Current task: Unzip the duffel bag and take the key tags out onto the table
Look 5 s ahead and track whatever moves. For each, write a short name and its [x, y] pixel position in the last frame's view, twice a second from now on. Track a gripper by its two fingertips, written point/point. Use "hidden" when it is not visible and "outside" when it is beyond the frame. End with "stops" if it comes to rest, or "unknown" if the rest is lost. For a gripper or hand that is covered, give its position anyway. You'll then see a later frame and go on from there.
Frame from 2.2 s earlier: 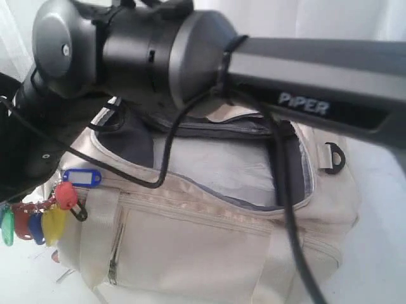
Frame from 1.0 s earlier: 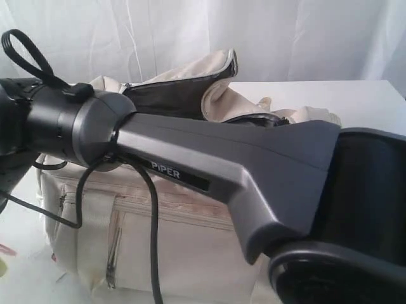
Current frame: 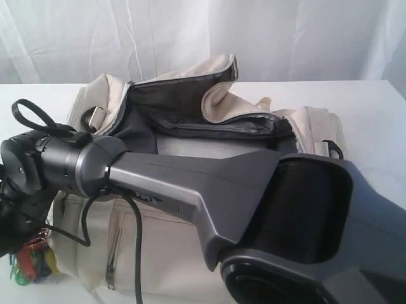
bunch of colorful key tags: [33, 257] [28, 257] [24, 257] stops
robot's right gripper: [1, 250]/[13, 237] [10, 260]/[38, 227] [9, 204]/[26, 187] [61, 125]/[61, 125] [167, 102]/[167, 102] [349, 111]/[349, 111] [383, 92]/[384, 92] stops

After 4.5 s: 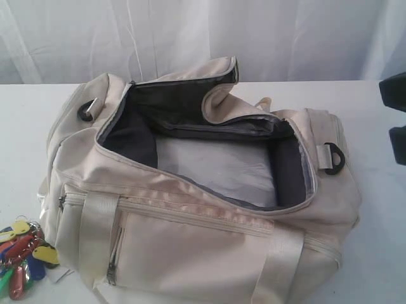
robot's right gripper: [383, 92]/[384, 92] [383, 92]/[384, 92] [383, 92]/[384, 92] [383, 92]/[384, 92] [383, 92]/[384, 92] [383, 92]/[384, 92] [388, 89]/[388, 89] [372, 136]/[372, 136] outside outside outside

